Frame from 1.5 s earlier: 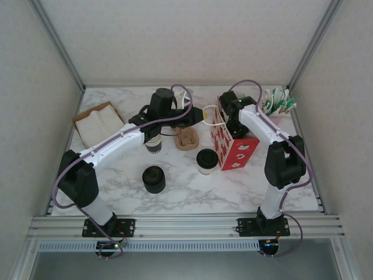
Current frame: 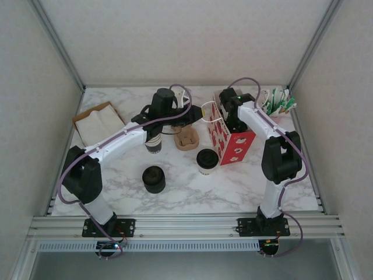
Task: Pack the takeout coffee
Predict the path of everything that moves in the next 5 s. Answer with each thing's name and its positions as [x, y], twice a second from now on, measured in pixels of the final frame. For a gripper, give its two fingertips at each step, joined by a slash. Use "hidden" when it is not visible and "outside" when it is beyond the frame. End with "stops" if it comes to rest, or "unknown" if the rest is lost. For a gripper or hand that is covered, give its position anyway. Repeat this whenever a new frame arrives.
red and white paper bag: [231, 129] [231, 129] [231, 128] [231, 127] [231, 127] [231, 127] [231, 127] [231, 127] [231, 125] [230, 121] [229, 116]
brown pulp cup carrier: hidden hidden [227, 135] [227, 135] [227, 135] [227, 135] [227, 135] [227, 135] [226, 134] [225, 129] [223, 125]
robot's left gripper: [203, 114]/[204, 114] [203, 114]/[205, 112] [200, 112]/[208, 108] [195, 106]/[208, 101] [185, 95]/[199, 93] [173, 105]/[187, 104] [176, 119]/[189, 117] [180, 121]/[194, 119] stops
robot's right gripper: [226, 136]/[235, 133] [225, 134]/[238, 131] [226, 125]/[244, 122] [228, 116]/[251, 113] [236, 111]/[261, 111] [243, 127]/[268, 130] [236, 148]/[256, 152] [229, 155]/[241, 157] [229, 150]/[241, 152] [227, 142]/[239, 143] [226, 141]/[244, 142]

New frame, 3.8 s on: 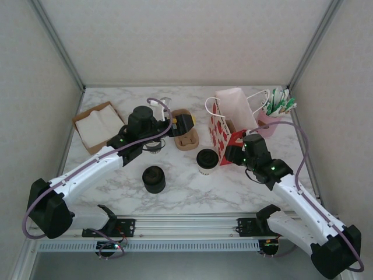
red and white paper bag: [231, 127] [230, 122] [229, 118] stops
brown pulp cup carrier: [227, 135] [225, 131] [224, 127] [223, 124] [223, 124] [223, 124] [223, 124] [223, 124] hidden [223, 124] [223, 124]
robot's left gripper: [180, 121]/[194, 119] [181, 121]/[195, 119] [182, 121]/[196, 119] [178, 119]/[191, 118] [171, 118]/[187, 114] [168, 120]/[185, 118] [159, 125]/[177, 124] stops
robot's right gripper: [229, 150]/[240, 152] [229, 146]/[241, 147] [225, 141]/[240, 143] [227, 142]/[249, 145] [231, 146]/[253, 150] [220, 146]/[239, 148] [206, 152]/[224, 149] [201, 158]/[219, 153] [200, 158]/[218, 153] stops

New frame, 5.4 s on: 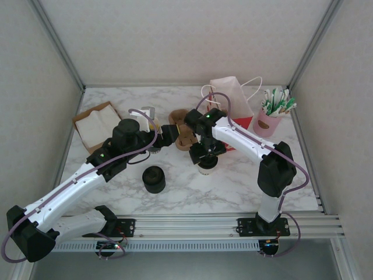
red and white paper bag: [228, 115] [228, 115] [228, 115] [228, 115] [228, 115] [228, 115] [228, 115] [228, 115] [228, 115] [228, 116] [227, 126]
white coffee cup with black lid: [207, 162] [207, 162] [206, 162] [206, 162] [206, 162] [207, 161] [214, 157] [225, 151] [237, 133] [241, 114] [244, 108]
robot's left gripper: [158, 126]/[176, 126] [159, 126]/[177, 126] [158, 127]/[176, 127] [158, 127]/[176, 127] [158, 127]/[176, 127] [157, 120]/[175, 120] [166, 103]/[182, 100] [190, 97]/[202, 93] [206, 99]/[212, 97] [215, 100]/[215, 100] [220, 107]/[220, 107]
robot's right gripper: [199, 161]/[216, 155] [199, 161]/[216, 155] [198, 160]/[214, 154] [199, 160]/[214, 155] [199, 160]/[214, 155] [201, 161]/[215, 156] [208, 157]/[223, 153] [222, 153]/[239, 149] [236, 135]/[255, 133] [239, 117]/[260, 115] [242, 110]/[262, 109]

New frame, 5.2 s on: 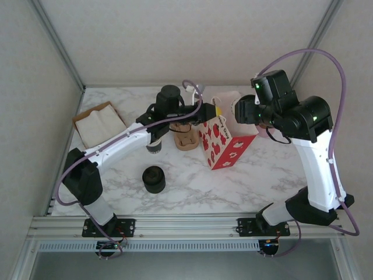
red and white paper bag: [227, 131] [226, 140] [223, 143] stops
white coffee cup with black lid: [245, 107] [240, 114] [233, 120] [228, 125] [226, 133] [226, 138] [226, 142] [225, 145] stops
robot's left gripper: [221, 113]/[221, 113] [215, 127]/[215, 127] [208, 130]/[211, 129] [194, 128]/[200, 127] [185, 124]/[192, 123] stops
robot's right gripper: [242, 110]/[262, 109] [238, 116]/[257, 114] [228, 120]/[246, 118] [222, 123]/[239, 120] [220, 133]/[237, 130] [220, 138]/[236, 135] [220, 141]/[237, 138] [219, 144]/[235, 140] stops

